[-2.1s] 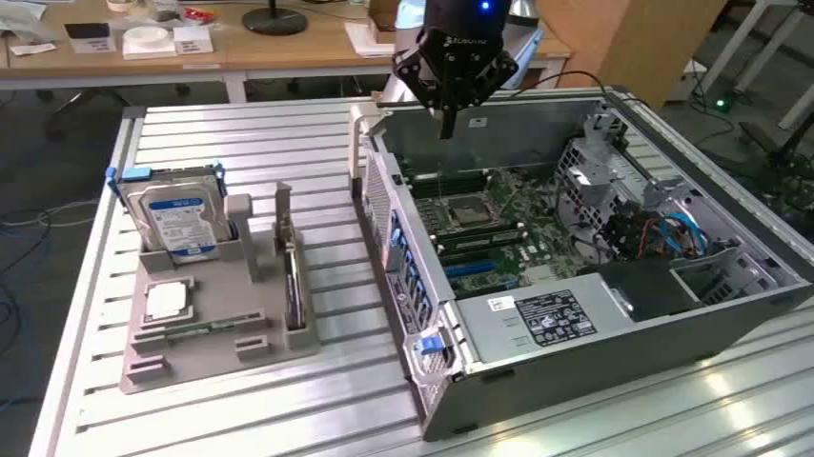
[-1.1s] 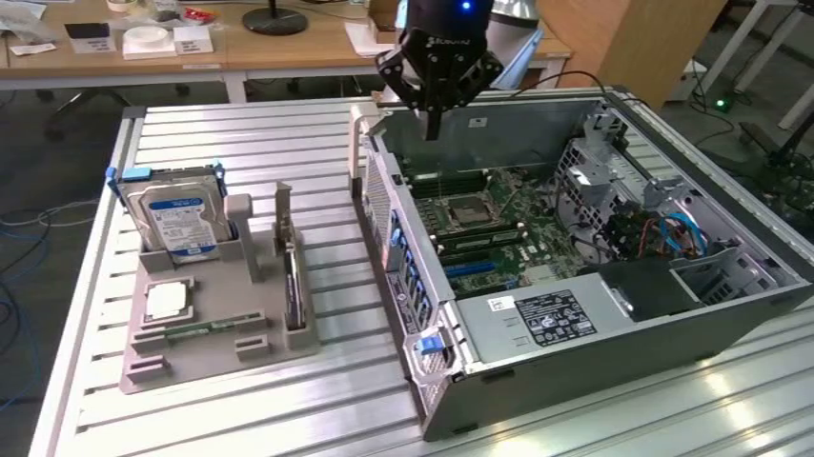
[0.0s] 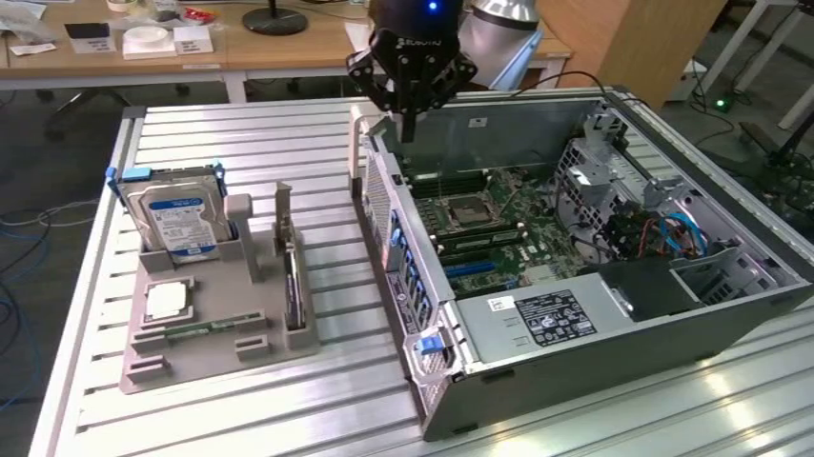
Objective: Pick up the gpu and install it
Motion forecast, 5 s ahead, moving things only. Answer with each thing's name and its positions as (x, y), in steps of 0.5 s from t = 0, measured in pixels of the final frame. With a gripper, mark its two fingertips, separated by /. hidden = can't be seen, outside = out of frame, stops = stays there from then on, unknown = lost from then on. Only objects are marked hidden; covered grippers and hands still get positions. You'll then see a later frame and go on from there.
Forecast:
gripper: (405, 138)/(404, 138) (394, 139)/(394, 139) (383, 140)/(383, 140) (372, 141)/(371, 141) (360, 143)/(359, 143) (348, 144)/(347, 144) (336, 146)/(335, 146) (323, 147)/(322, 147) (306, 149)/(306, 149) (292, 151)/(291, 151) (276, 152)/(275, 152)

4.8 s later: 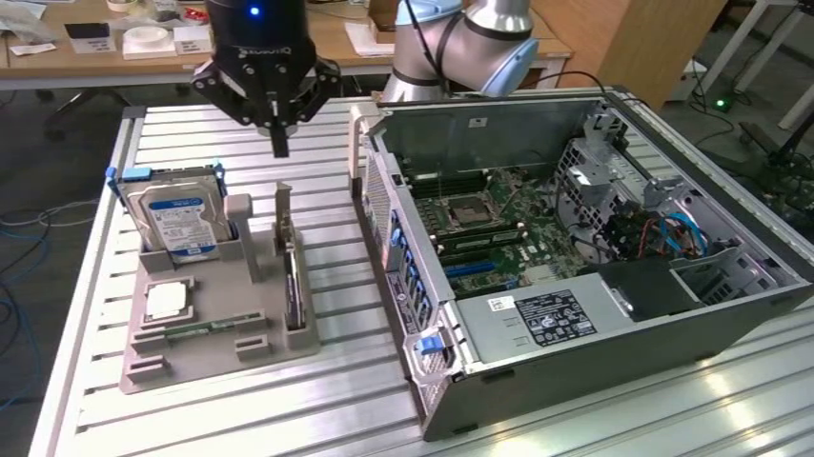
gripper: (282, 152)/(282, 152) (268, 153)/(267, 153) (266, 154)/(266, 154) (266, 153)/(266, 154) (267, 153)/(265, 154) (279, 153)/(253, 154) (285, 152)/(246, 154) (293, 150)/(237, 153) (293, 154)/(237, 157) (293, 157)/(237, 161) (293, 161)/(238, 164)

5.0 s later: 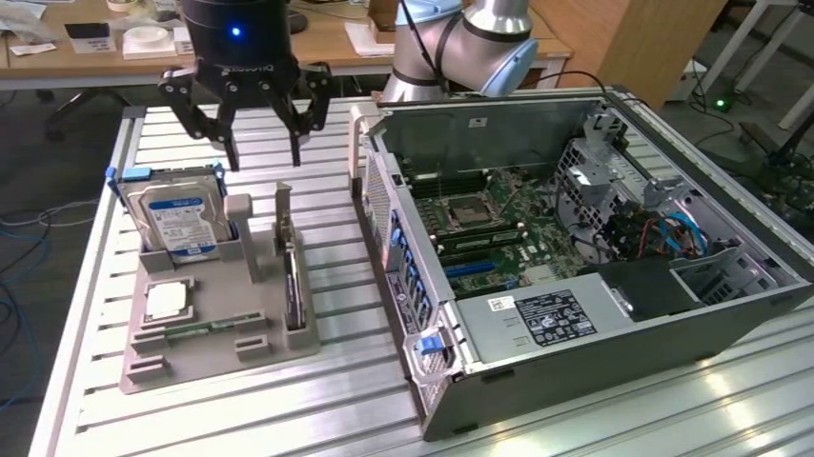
gripper: (293, 161)/(238, 164) (293, 163)/(238, 168) (293, 166)/(238, 171) (293, 171)/(238, 176) (294, 175)/(239, 181) (294, 179)/(240, 186) (295, 185)/(240, 192) (295, 189)/(241, 197) stops

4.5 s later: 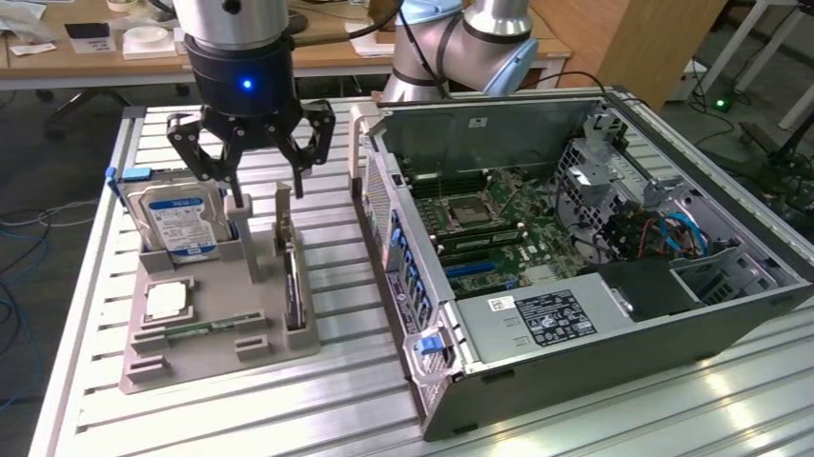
gripper: (295, 193)/(241, 200) (295, 195)/(242, 203) (296, 198)/(242, 206) (296, 200)/(243, 208) (296, 202)/(243, 210) (296, 203)/(243, 211) (297, 207)/(244, 215) (298, 212)/(245, 220) (298, 217)/(245, 225) (299, 222)/(246, 231) (300, 228)/(247, 237)

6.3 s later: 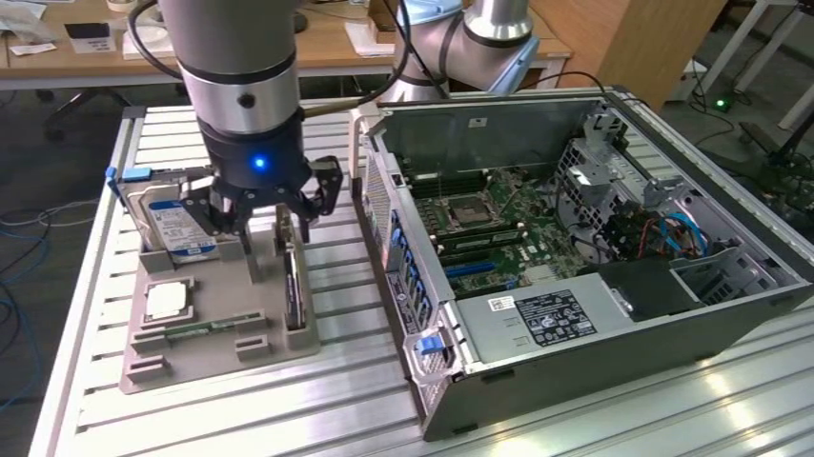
gripper: (301, 237)/(249, 247) (305, 237)/(252, 246) (306, 238)/(254, 247) (306, 241)/(255, 250) (306, 248)/(254, 257) (310, 247)/(258, 256) (312, 248)/(261, 257) (312, 246)/(262, 255) (312, 249)/(262, 257) stops

